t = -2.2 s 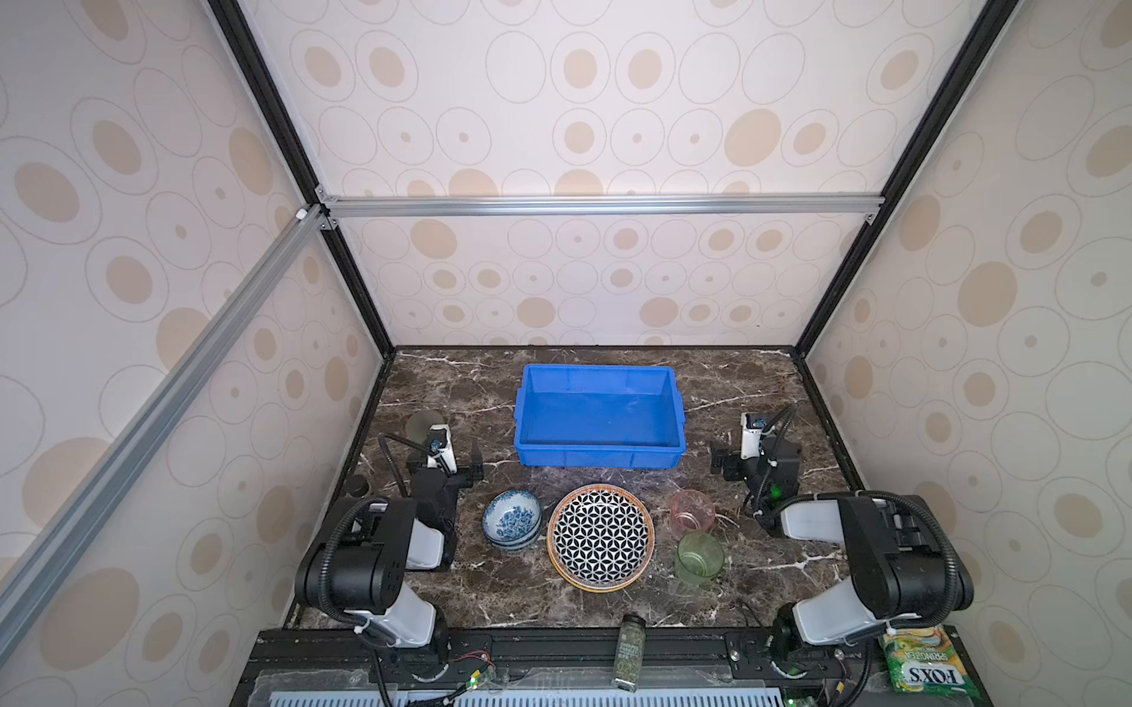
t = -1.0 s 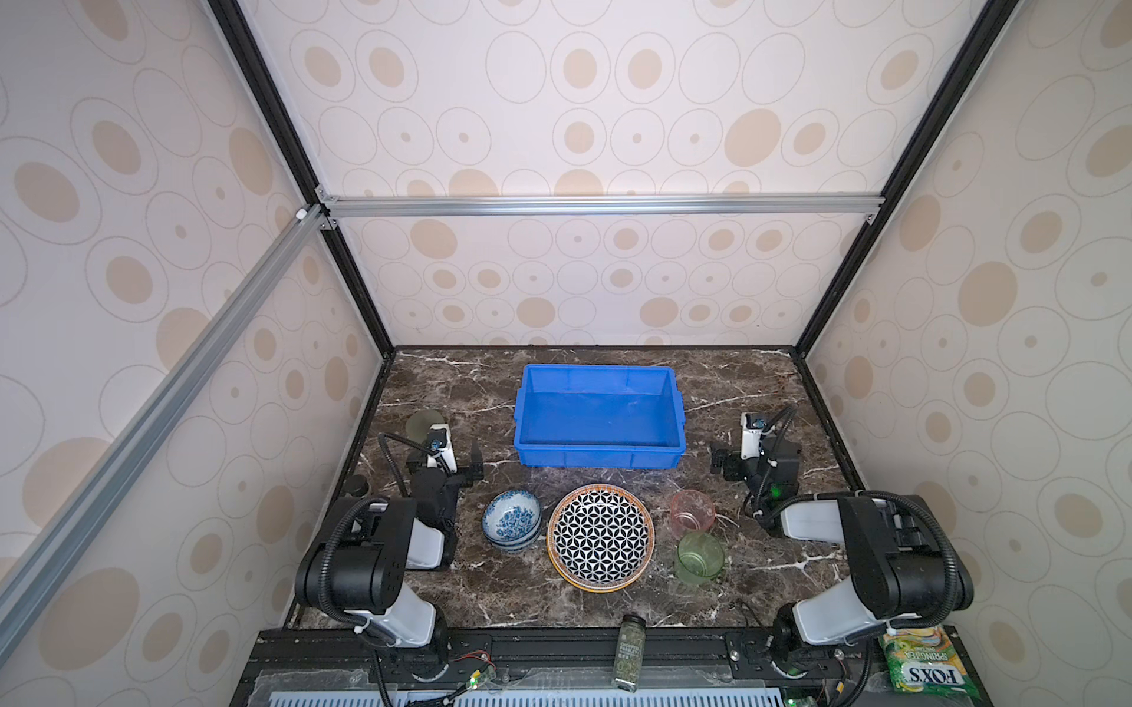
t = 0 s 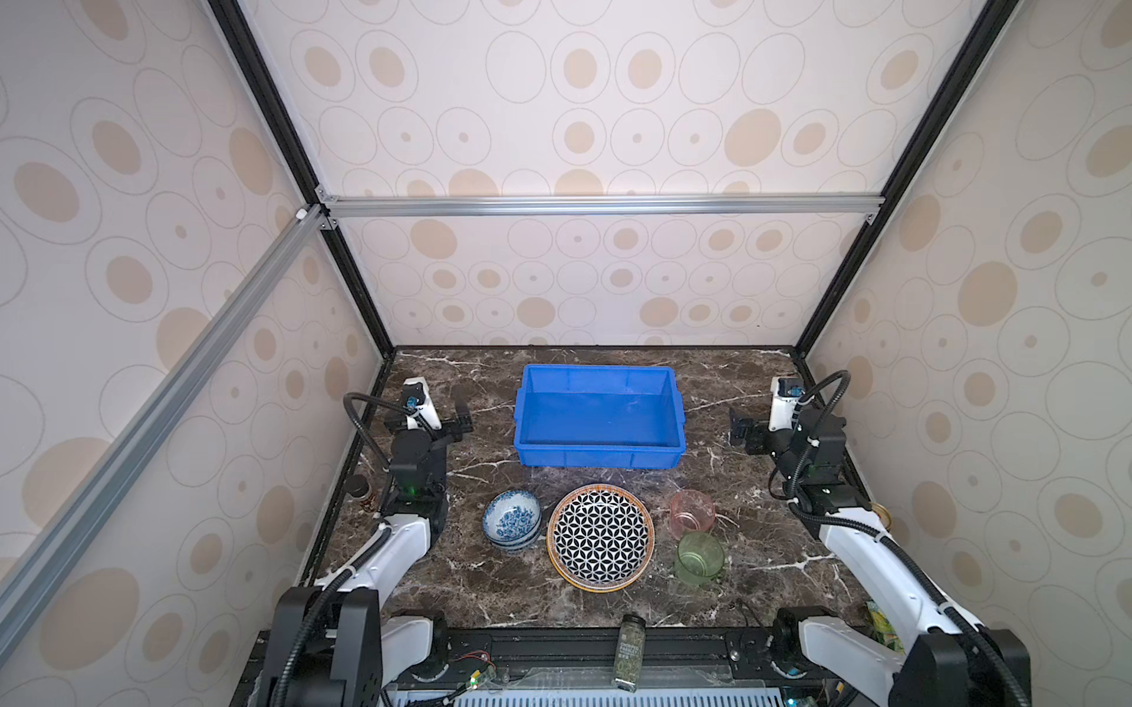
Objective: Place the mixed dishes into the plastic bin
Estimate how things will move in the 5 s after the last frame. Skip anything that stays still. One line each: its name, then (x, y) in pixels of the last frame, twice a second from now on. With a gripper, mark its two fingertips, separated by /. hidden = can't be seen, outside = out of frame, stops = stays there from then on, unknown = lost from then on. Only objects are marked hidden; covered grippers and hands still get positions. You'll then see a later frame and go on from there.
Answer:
robot's left gripper: (410, 394)/(460, 388) (419, 391)/(468, 381) (448, 410)/(493, 406) (475, 413)/(519, 416) (520, 441)/(558, 454) (536, 477)/(571, 494) (541, 481)/(574, 498) (543, 484)/(576, 500) (541, 484)/(574, 500) (544, 488)/(577, 504) (546, 508)/(580, 526)
robot's right gripper: (736, 406)/(784, 404) (685, 434)/(728, 428) (648, 458)/(688, 446) (614, 513)/(644, 499) (613, 520)/(640, 509) (623, 511)/(646, 505) (627, 510)/(645, 507) (632, 516)/(643, 513) (638, 514)/(644, 512) stops

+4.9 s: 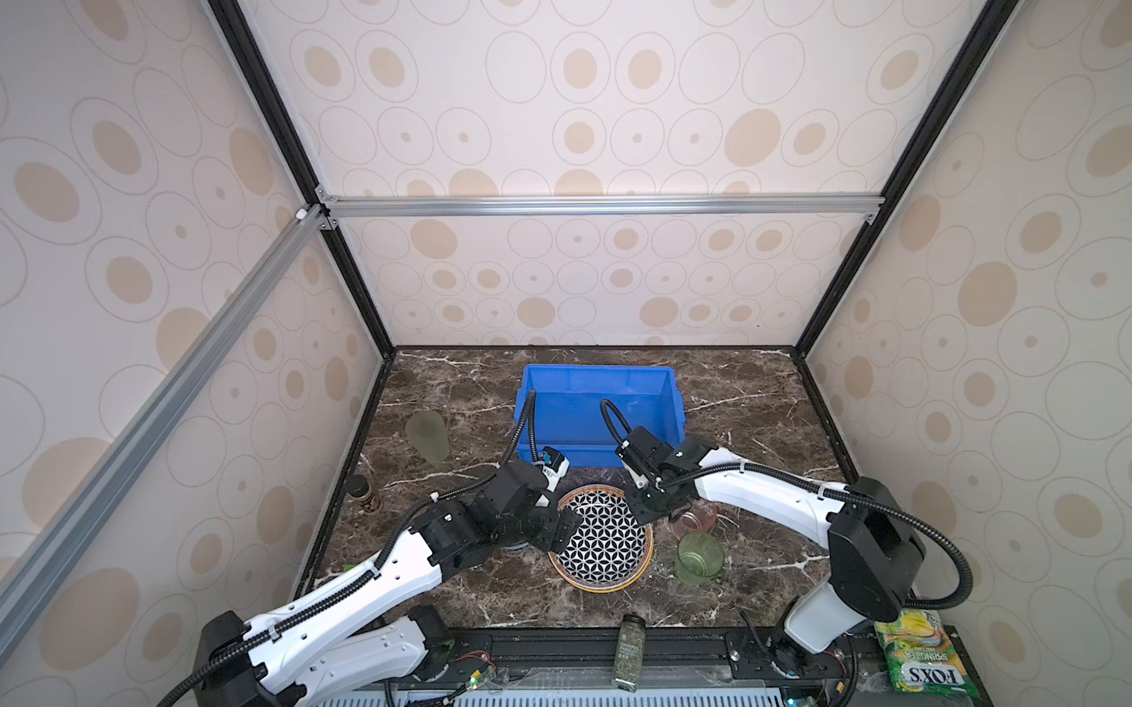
robot's left gripper: (545, 504)/(580, 522) (546, 514)/(580, 531) (544, 518)/(579, 535) (544, 518)/(579, 535) (544, 518)/(579, 535) (544, 518)/(579, 534) (543, 522)/(574, 535) (537, 542)/(561, 548) (533, 556)/(559, 560) (541, 557)/(566, 559) (543, 553)/(569, 553)

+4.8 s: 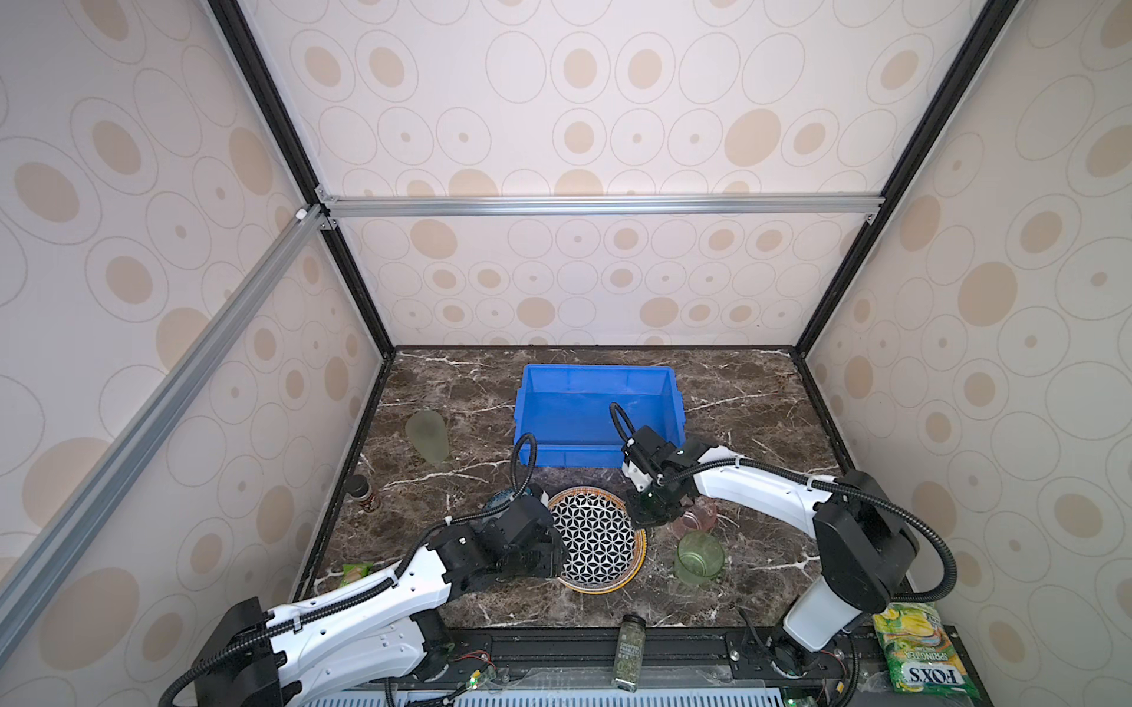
black-and-white patterned plate with orange rim: (589, 539) (591, 537) (591, 537) (592, 534) (598, 524) (599, 499) (601, 449) (596, 404) (592, 396) (590, 403) (589, 408)
robot's left gripper: (542, 554)/(568, 555) (547, 554)/(570, 553) (548, 554)/(568, 553) (556, 553)/(570, 552) (569, 538)/(573, 537) (561, 514)/(566, 514) (563, 439)/(568, 439) (568, 401)/(572, 401) (561, 396)/(565, 396) (561, 406)/(565, 406) (559, 410)/(562, 409)
robot's right gripper: (631, 523)/(632, 523) (632, 522)/(633, 522) (633, 521)/(633, 521) (633, 521)/(634, 521) (627, 514)/(627, 514) (622, 480)/(627, 479) (645, 460)/(656, 456) (647, 461)/(658, 457) (641, 461)/(652, 457) (635, 460)/(646, 456) (631, 462)/(642, 458)

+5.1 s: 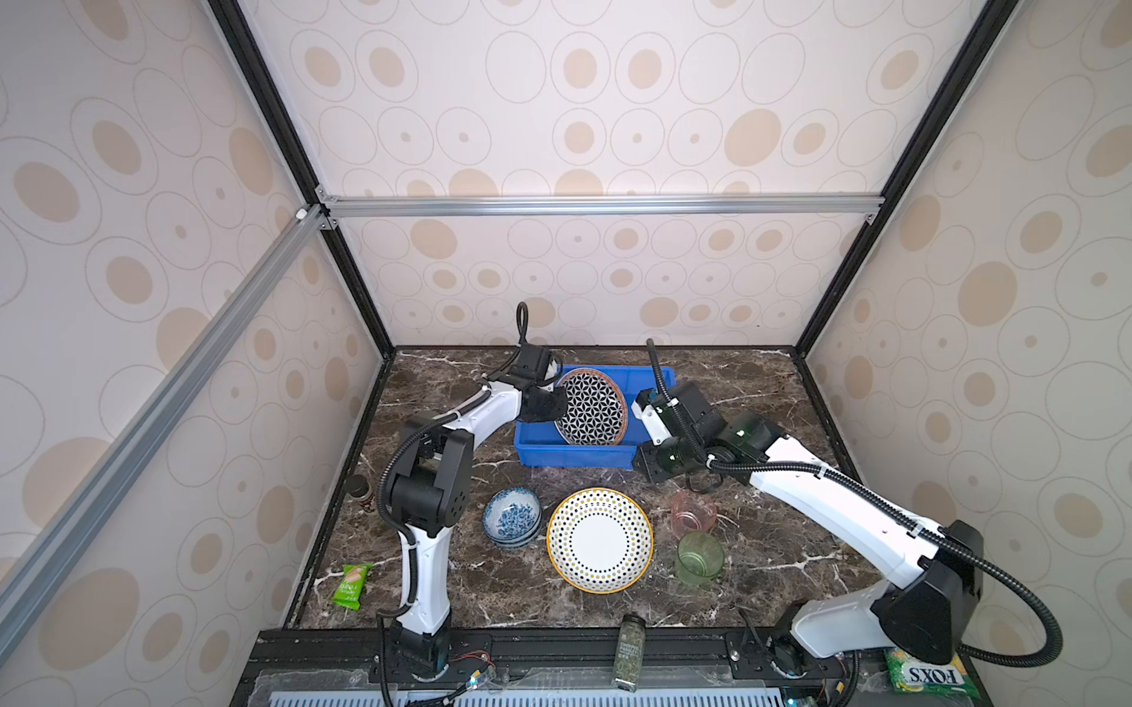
robot's left gripper: (557, 411)/(563, 410) (546, 417)/(555, 416) (541, 420)/(554, 419) (540, 422)/(559, 422) (541, 403)/(562, 403) (550, 393)/(574, 396) (535, 462)/(558, 466) (534, 474)/(556, 478) (531, 488)/(552, 492) (534, 518)/(555, 523) (538, 552)/(558, 557)
robot's right gripper: (631, 462)/(642, 458) (632, 466)/(643, 463) (633, 470)/(644, 467) (636, 471)/(648, 468) (634, 473)/(647, 470) (637, 498)/(651, 495) (636, 515)/(648, 513) (637, 521)/(644, 520) stops

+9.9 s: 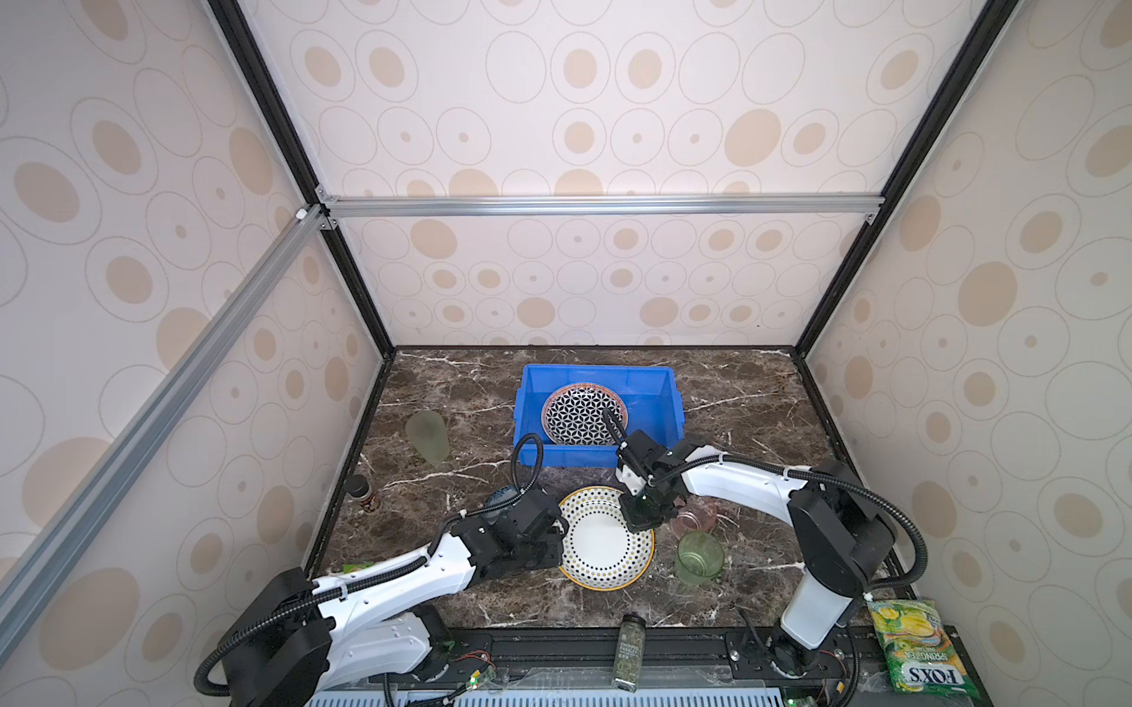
robot's left gripper: (553, 552)/(563, 550) (558, 537)/(559, 537) (556, 529)/(558, 529) (551, 527)/(552, 527) (551, 526)/(552, 526) (551, 526)/(552, 526) (543, 527)/(544, 527) (542, 529)/(551, 528) (543, 535)/(557, 534) (548, 541)/(552, 541) (548, 532)/(550, 531)
robot's right gripper: (629, 526)/(629, 526) (627, 527)/(627, 527) (625, 512)/(632, 510) (623, 509)/(643, 504) (618, 512)/(640, 506) (614, 518)/(634, 513) stops

